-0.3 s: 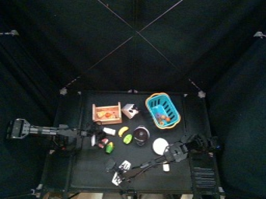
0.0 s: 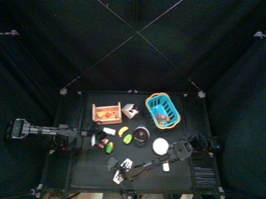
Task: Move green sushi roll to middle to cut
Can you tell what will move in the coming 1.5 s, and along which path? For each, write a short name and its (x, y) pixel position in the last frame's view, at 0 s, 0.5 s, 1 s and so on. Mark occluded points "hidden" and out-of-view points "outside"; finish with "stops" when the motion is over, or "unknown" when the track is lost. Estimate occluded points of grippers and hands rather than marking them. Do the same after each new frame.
robot's right gripper: (118, 171) (126, 163) (133, 159) (135, 158)

